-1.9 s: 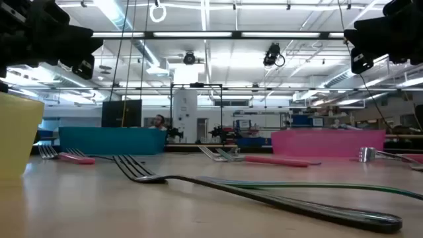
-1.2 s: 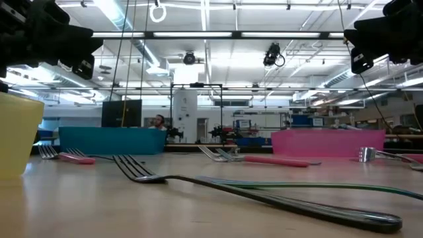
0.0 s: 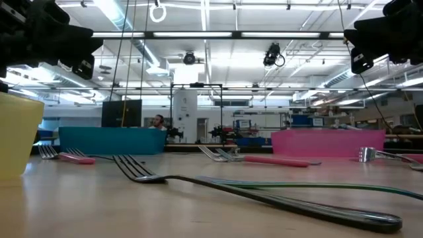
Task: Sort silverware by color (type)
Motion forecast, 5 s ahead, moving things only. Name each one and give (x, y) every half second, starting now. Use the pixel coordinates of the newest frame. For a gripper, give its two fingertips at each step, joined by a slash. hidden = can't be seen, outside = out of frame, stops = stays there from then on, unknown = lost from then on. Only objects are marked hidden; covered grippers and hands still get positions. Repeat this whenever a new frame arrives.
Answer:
robot's left gripper: (102, 40)/(93, 32) (102, 40)/(93, 32) (102, 40)/(93, 32) (102, 40)/(93, 32) (102, 40)/(93, 32) (105, 41)/(97, 32) (113, 31)/(109, 23) (114, 34)/(110, 25) (115, 36)/(111, 28) (115, 37)/(111, 28) (117, 53)/(115, 46)
robot's right gripper: (354, 27)/(344, 35) (354, 27)/(344, 34) (351, 28)/(342, 36) (347, 32)/(339, 39) (347, 25)/(339, 33) (349, 14)/(341, 23) (349, 8)/(341, 17) (341, 38)/(334, 47) (327, 27)/(325, 32) (321, 31)/(321, 36) (315, 47)/(315, 51)

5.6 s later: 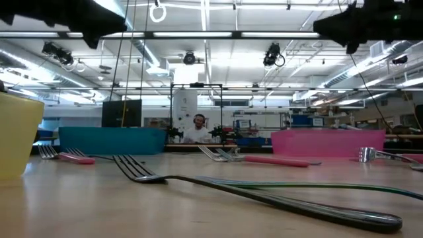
silver fork: (102, 157) (102, 157) (102, 157) (102, 157) (102, 157) (102, 157) (100, 156) (108, 142) (128, 107) (128, 97) (110, 118)
pink-handled fork: (67, 157) (67, 157) (67, 157) (67, 157) (67, 157) (66, 157) (54, 158) (38, 160) stops
robot's left gripper: (128, 27)/(126, 20) (142, 53)/(140, 48) (142, 88)/(138, 84) (126, 123)/(122, 120) (111, 147)/(106, 145) (104, 161)/(99, 160) (102, 162)/(101, 162) (113, 143)/(113, 143) (138, 98)/(138, 98) (126, 100)/(126, 100) (120, 120)/(120, 120)
robot's right gripper: (313, 23)/(313, 27) (310, 43)/(310, 48) (306, 50)/(305, 54) (305, 48)/(305, 52) (305, 48)/(305, 52) (305, 48)/(305, 52) (304, 45)/(304, 48) (304, 46)/(303, 50) (298, 60)/(299, 64) (296, 67)/(296, 72) (296, 66)/(296, 71)

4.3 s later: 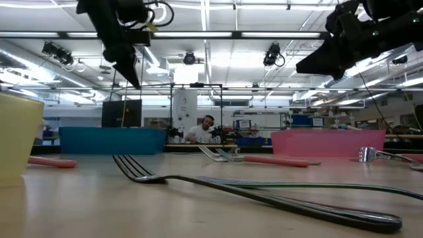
silver fork: (140, 87) (110, 112) (110, 126) hidden hidden hidden hidden hidden hidden hidden hidden
pink-handled fork: (256, 159) (256, 159) (256, 159) (256, 159) (256, 159) (256, 159) (256, 159) (256, 159) (256, 159) (256, 159) (258, 148)
robot's left gripper: (138, 88)/(138, 88) (115, 115)/(115, 115) (120, 130)/(120, 130) (122, 130)/(122, 130) (131, 128)/(131, 128) (161, 107)/(160, 106) (173, 97)/(171, 97) (173, 100)/(172, 99) stops
robot's right gripper: (296, 67)/(297, 71) (296, 66)/(296, 71) (296, 66)/(296, 71) (296, 66)/(295, 70) (301, 63)/(299, 69) (287, 67)/(285, 74) (253, 83)/(253, 89) (233, 118)/(235, 124) (236, 141)/(239, 145) (238, 156)/(241, 160) (242, 162)/(243, 163)

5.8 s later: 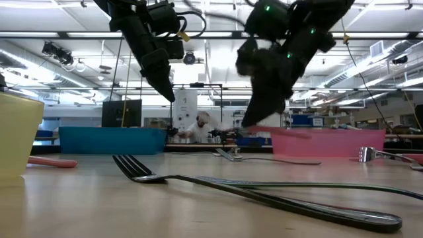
pink-handled fork: (260, 129) (283, 141) (305, 153) (305, 153) (305, 153) (306, 153) (306, 153) (307, 153) (308, 153) (310, 145) (309, 116)
robot's right gripper: (245, 119)/(245, 120) (280, 87)/(281, 87) (301, 106)/(301, 106) (311, 137)/(311, 137) (317, 152)/(317, 151) (321, 158)/(322, 157) (320, 148)/(320, 148) (320, 150)/(320, 148) (323, 157)/(324, 156) (326, 151)/(326, 151) (318, 112)/(318, 111)

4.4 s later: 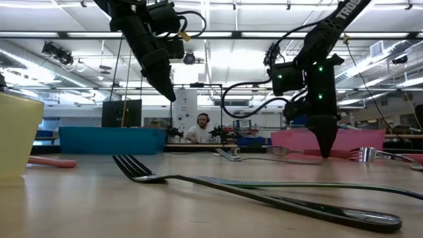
pink-handled fork: (310, 152) (308, 115) (315, 118) hidden hidden hidden hidden hidden hidden hidden hidden
robot's left gripper: (174, 100)/(175, 99) (174, 100)/(175, 99) (177, 99)/(178, 98) (180, 97)/(181, 96) (180, 97)/(181, 96) (186, 93)/(187, 92) (199, 93)/(200, 92) (204, 130)/(206, 130) (200, 146)/(200, 146) (200, 152)/(200, 153) (203, 146)/(202, 146)
robot's right gripper: (326, 156)/(327, 155) (318, 118)/(318, 118) (319, 115)/(320, 115) (327, 136)/(328, 135) (328, 144)/(329, 142) (320, 124)/(321, 122) (315, 105)/(317, 104) (313, 107)/(315, 105) stops

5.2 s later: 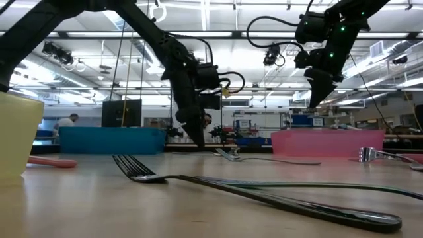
iridescent fork: (196, 153) (196, 153) (194, 153) (193, 153) (192, 153) (192, 151) (192, 151) (192, 151) (188, 149) (183, 144) (171, 90)
robot's left gripper: (204, 149)/(203, 149) (200, 152)/(200, 152) (193, 154)/(192, 154) (190, 154)/(190, 154) (190, 154)/(190, 154) (188, 144)/(188, 144) (189, 142)/(189, 142) (190, 148)/(189, 148) (189, 155)/(188, 155) (179, 147)/(179, 147) (167, 95)/(167, 95)

